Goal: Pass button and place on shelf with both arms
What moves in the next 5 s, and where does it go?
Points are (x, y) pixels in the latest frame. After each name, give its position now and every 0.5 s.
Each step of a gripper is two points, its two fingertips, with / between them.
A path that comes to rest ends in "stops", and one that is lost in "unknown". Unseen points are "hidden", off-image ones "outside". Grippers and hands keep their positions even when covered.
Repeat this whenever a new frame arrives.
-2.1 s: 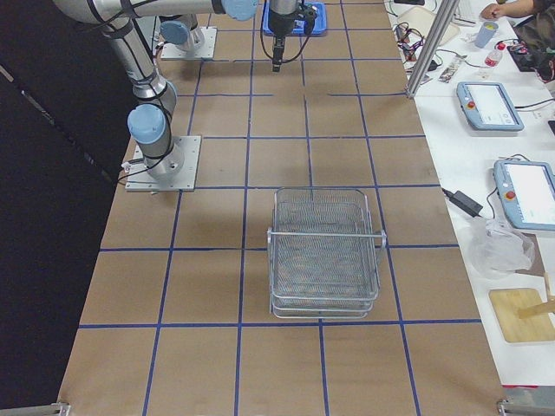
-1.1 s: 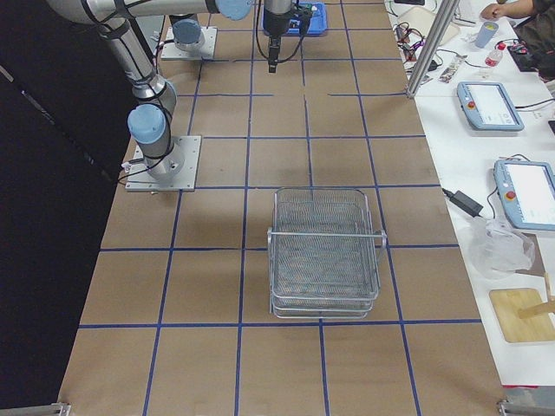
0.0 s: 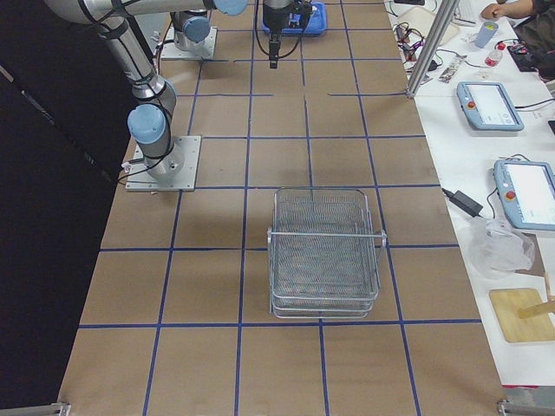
robot's left gripper: (294, 9)/(288, 18) (294, 17)/(287, 24) (293, 20)/(287, 25) (294, 20)/(290, 23) (307, 18)/(301, 21) (314, 27)/(306, 29) (309, 44)/(300, 45) (308, 44)/(298, 46) stops
robot's right gripper: (276, 50)/(274, 68) (278, 51)/(276, 69) (278, 50)/(277, 68) (279, 48)/(277, 67) (284, 44)/(278, 64) (300, 41)/(285, 61) (310, 38)/(288, 53) (312, 41)/(289, 53) (318, 41)/(294, 51) stops

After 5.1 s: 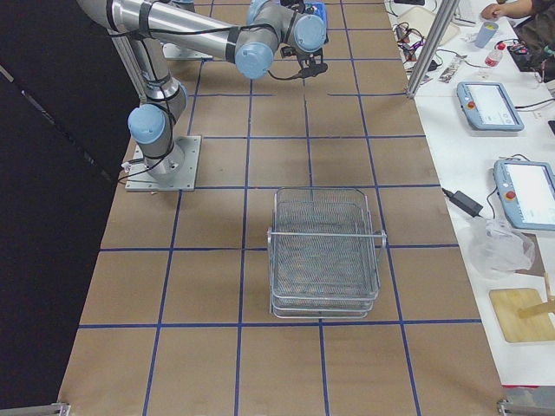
robot's left gripper: (304, 43)/(294, 45) (304, 42)/(294, 44) (305, 42)/(294, 44) (305, 42)/(294, 44) (305, 42)/(295, 44) (305, 42)/(295, 44) (305, 42)/(295, 45) (310, 39)/(289, 43) (312, 34)/(288, 39) (313, 18)/(290, 22) outside/(293, 5)
robot's right gripper: (316, 44)/(291, 52) (317, 38)/(292, 47) (316, 36)/(291, 44) (314, 37)/(290, 45) (312, 38)/(291, 44) (306, 40)/(294, 43) (306, 40)/(294, 43) (306, 40)/(294, 43) (307, 41)/(295, 44) (306, 56)/(295, 62) (306, 87)/(297, 95)

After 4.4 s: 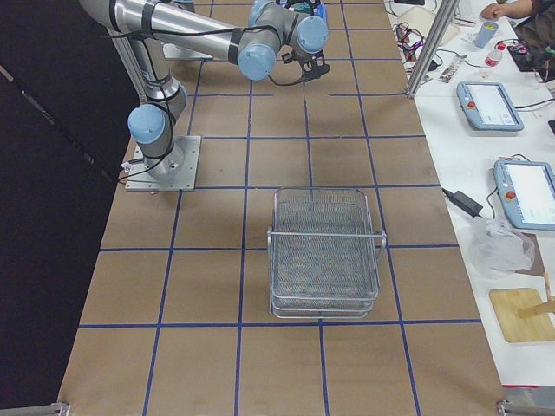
red and blue push button: hidden hidden (299, 127) (303, 172) (309, 193) (312, 204) stops
robot's left gripper: (313, 21)/(289, 25) (313, 1)/(292, 7) outside/(294, 1) outside outside outside outside outside outside stops
robot's right gripper: (307, 53)/(296, 58) (306, 81)/(297, 89) (298, 125)/(293, 135) (306, 165)/(303, 175) (313, 188)/(310, 199) (316, 198)/(314, 209) (315, 199)/(313, 211) (315, 194)/(311, 213) (308, 160)/(304, 183) (296, 91)/(295, 112) (285, 59)/(285, 77)

